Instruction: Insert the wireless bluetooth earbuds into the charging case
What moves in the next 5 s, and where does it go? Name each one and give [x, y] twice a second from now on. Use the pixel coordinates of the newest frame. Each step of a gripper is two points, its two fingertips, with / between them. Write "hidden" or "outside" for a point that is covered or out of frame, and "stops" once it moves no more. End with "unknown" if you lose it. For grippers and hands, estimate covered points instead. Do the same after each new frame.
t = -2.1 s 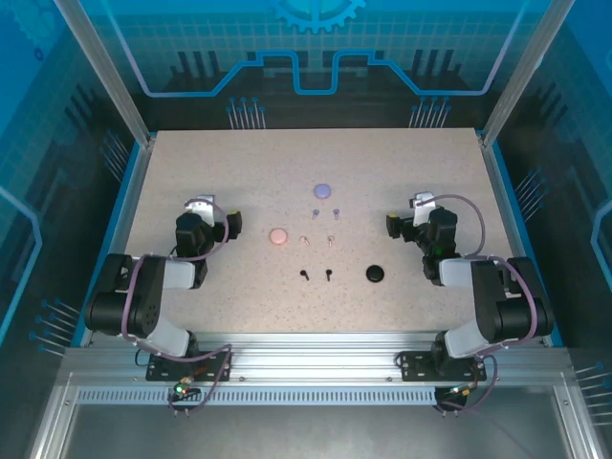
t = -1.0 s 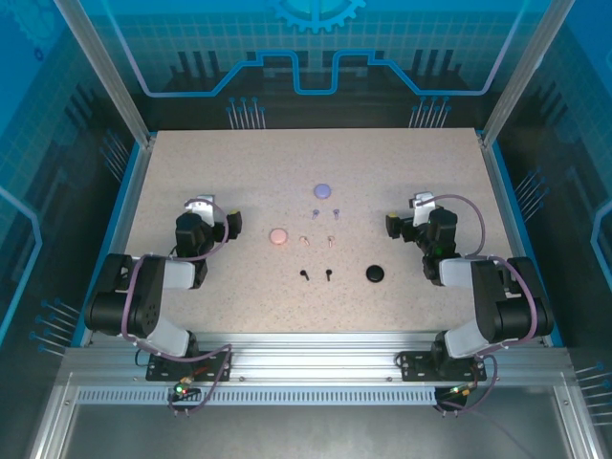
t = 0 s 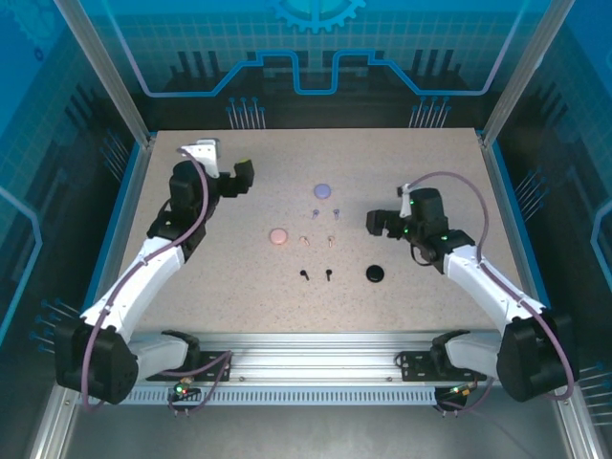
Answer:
black round charging case: [375, 273] [375, 273] [375, 273] [375, 273] [375, 273] [359, 251] [344, 228] [328, 205] [315, 199] stops
robot's left gripper: [208, 162]/[244, 162] [229, 194]/[264, 193] [241, 211]/[275, 211] [247, 211]/[280, 210] [247, 212]/[280, 208] [250, 213]/[283, 210] [260, 213]/[291, 211] [280, 207]/[299, 204] [293, 204]/[304, 201] [302, 209]/[311, 207] [305, 205]/[313, 203]
robot's right gripper: [373, 217]/[405, 217] [364, 253]/[396, 249] [363, 267]/[391, 263] [362, 269]/[386, 266] [363, 274]/[383, 271] [364, 273]/[379, 272] [347, 239]/[361, 242] [325, 198]/[336, 207] [312, 189]/[321, 201] stops

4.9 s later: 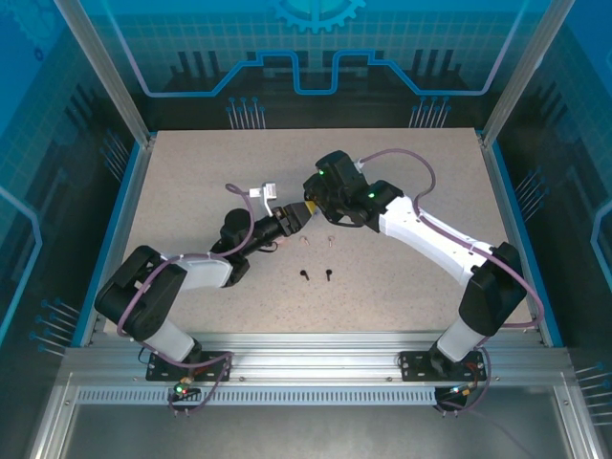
black round charging case: [314, 197] [312, 199] [312, 200] [312, 201] [312, 202] [311, 198] [306, 184] stops
robot's left gripper: [305, 206]/[314, 205] [307, 201]/[314, 200] [309, 200]/[314, 199] [308, 202]/[314, 200] [308, 202]/[313, 201] [311, 203]/[313, 203] [302, 183]/[303, 183] stops
robot's right gripper: [311, 188]/[320, 200] [309, 189]/[318, 201] [309, 189]/[318, 201] [309, 189]/[318, 201] [310, 191]/[319, 203] [305, 181]/[323, 203] [341, 185]/[362, 192] [316, 190]/[334, 186] [314, 186]/[328, 182] [331, 196]/[344, 195] [325, 186]/[334, 183]

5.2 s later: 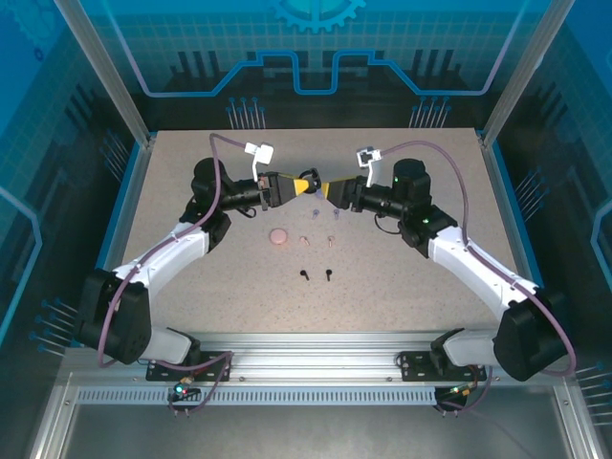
black round charging case: [310, 182] [310, 182] [315, 175] [321, 167] [328, 163] [323, 166] [318, 166] [317, 166] [316, 166] [316, 165] [300, 161]
robot's left gripper: [306, 183]/[307, 184] [306, 183]/[307, 184] [307, 185]/[308, 186] [306, 184]/[312, 187] [302, 149]/[312, 157] [308, 161]/[318, 167] [312, 169]/[318, 173] [313, 172]/[317, 175] [314, 172]/[317, 174] [315, 172]/[316, 173] [298, 168]/[301, 169]
robot's right gripper: [323, 186]/[332, 184] [318, 183]/[326, 181] [317, 184]/[319, 183] [322, 174]/[322, 174] [337, 162]/[337, 162] [330, 169]/[330, 169] [326, 166]/[326, 166] [325, 166]/[325, 166] [324, 166]/[324, 166] [323, 165]/[332, 161] [331, 176]/[346, 171]

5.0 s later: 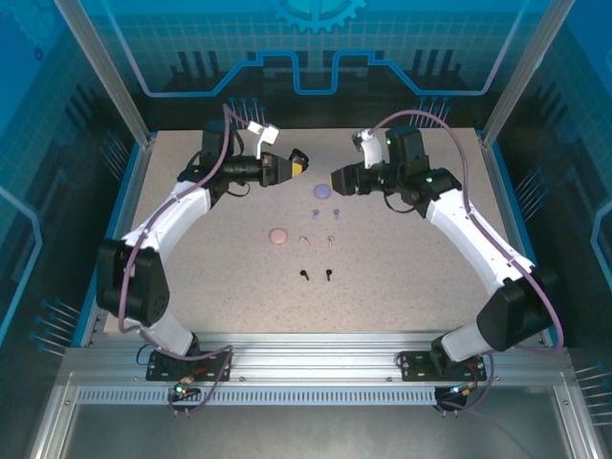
black round charging case: [298, 161] [277, 165] [256, 168] [248, 168] [247, 168] [247, 168] [247, 168] [248, 168] [251, 168] [266, 170] [284, 172]
robot's left gripper: [297, 168]/[300, 169] [277, 173]/[281, 175] [256, 175]/[260, 176] [248, 175]/[253, 176] [248, 173]/[253, 174] [248, 174]/[253, 174] [248, 174]/[253, 174] [249, 173]/[254, 174] [252, 172]/[257, 174] [262, 174]/[267, 178] [294, 181]/[297, 187]
robot's right gripper: [331, 179]/[346, 174] [308, 239]/[325, 232] [294, 272]/[312, 263] [294, 272]/[311, 266] [299, 275]/[313, 271] [297, 274]/[309, 271] [298, 274]/[306, 271] [301, 273]/[305, 272] [306, 254]/[309, 253] [320, 183]/[323, 183] [311, 156]/[314, 155]

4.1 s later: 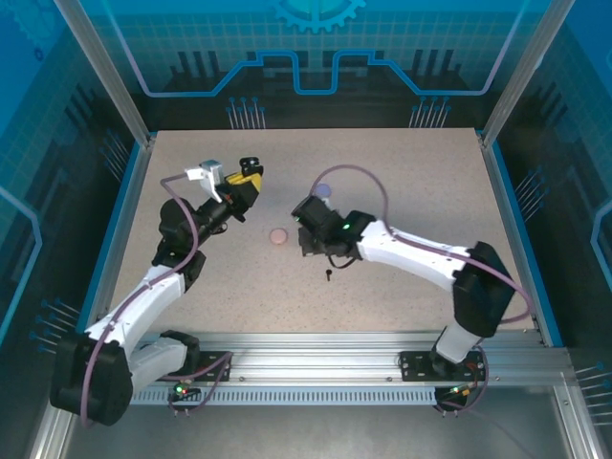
black round charging case: [251, 168] [270, 170] [288, 172] [302, 174] [303, 174] [305, 175] [306, 173] [306, 173] [297, 174] [290, 172] [283, 170]
black earbud: hidden hidden hidden hidden hidden hidden hidden [302, 177] [293, 178] [286, 176] [280, 174]
robot's left gripper: [253, 174]/[257, 176] [269, 176]/[273, 180] [298, 181]/[302, 187] [304, 180]/[308, 186] [306, 179]/[309, 185] [308, 179]/[311, 185] [309, 179]/[312, 185] [308, 177]/[311, 183] [297, 179]/[301, 184] [288, 176]/[292, 181] [284, 175]/[288, 180]
robot's right gripper: [310, 239]/[313, 239] [318, 173]/[321, 172] [310, 156]/[314, 154] [302, 166]/[305, 164] [301, 166]/[303, 164] [304, 171]/[305, 171] [300, 174]/[309, 168] [314, 151]/[337, 144] [337, 222]/[360, 222] [322, 260]/[341, 258] [319, 268]/[333, 266]

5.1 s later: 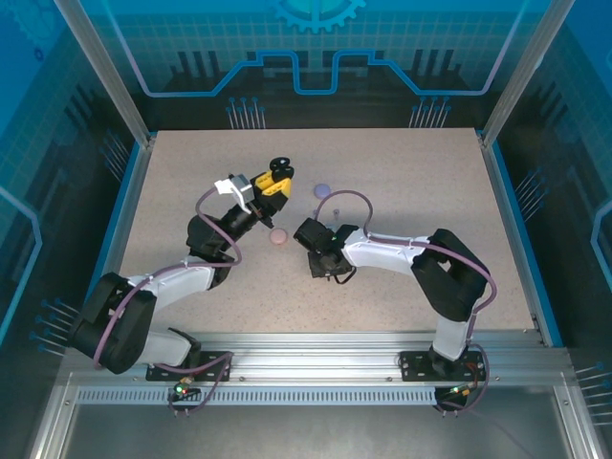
black round charging case: [282, 169] [282, 169] [282, 169] [282, 169] [283, 171] [287, 171] [291, 169] [295, 168] stops
black earbud: [278, 174] [278, 174] [278, 174] [278, 174] [280, 175] [283, 175] [287, 173] [290, 172] [293, 171] hidden hidden
robot's left gripper: [283, 174]/[287, 179] [282, 174]/[286, 179] [282, 174]/[286, 179] [282, 174]/[287, 179] [283, 175]/[288, 180] [287, 177]/[291, 182] [294, 174]/[297, 180] [299, 173]/[302, 179] stops
robot's right gripper: [320, 268]/[333, 266] [322, 268]/[334, 267] [324, 271]/[334, 270] [325, 271]/[331, 270] [327, 269]/[332, 268] [332, 216]/[337, 216] [329, 151]/[334, 152] [304, 149]/[309, 148] [300, 155]/[305, 155] [303, 157]/[307, 156] [301, 162]/[306, 161]

